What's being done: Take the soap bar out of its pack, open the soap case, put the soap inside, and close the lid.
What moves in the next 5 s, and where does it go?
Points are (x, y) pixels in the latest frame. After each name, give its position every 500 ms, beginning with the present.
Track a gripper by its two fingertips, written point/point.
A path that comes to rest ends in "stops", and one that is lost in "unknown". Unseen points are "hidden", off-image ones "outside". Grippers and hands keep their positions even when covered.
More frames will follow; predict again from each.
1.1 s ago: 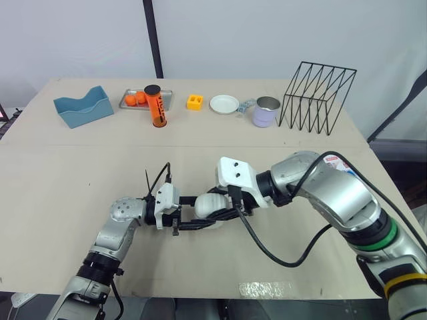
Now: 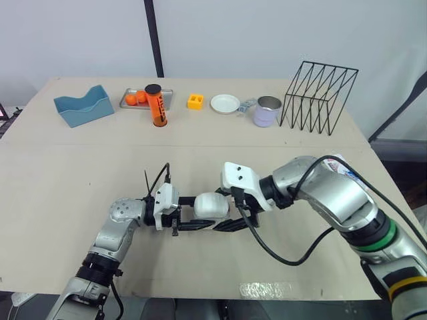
right gripper: (212, 229)/(211, 195) (234, 217)/(233, 193) (256, 204)/(256, 192) (265, 194)/(266, 190) (228, 190)/(228, 186) (215, 195)/(214, 191) (210, 200)/(210, 197) (207, 205)/(207, 202) (211, 203)/(211, 199) (224, 194)/(224, 191) (254, 220)/(250, 195)

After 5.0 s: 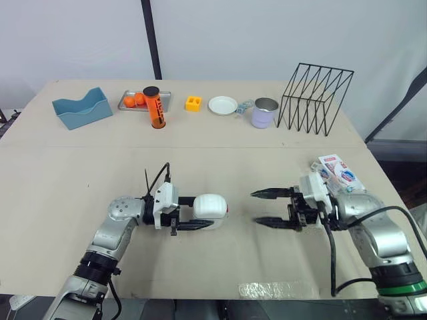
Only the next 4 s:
white soap case with lid: (210, 211) (209, 211) (203, 216) (203, 215) (204, 213) (204, 210) (199, 211) stops
left gripper: (214, 222)/(212, 201) (213, 221)/(211, 201) (209, 222)/(208, 212) (210, 218)/(208, 214) (212, 213)/(209, 213) (214, 215)/(208, 207) (183, 210)/(173, 197) (166, 197)/(150, 179) (163, 200)/(142, 186)
right gripper: (254, 220)/(250, 195) (256, 235)/(252, 198) (256, 233)/(253, 196) (254, 230)/(251, 194) (251, 227)/(249, 191) (251, 227)/(248, 190) (251, 225)/(249, 189) (249, 221)/(258, 193) (249, 215)/(263, 191)

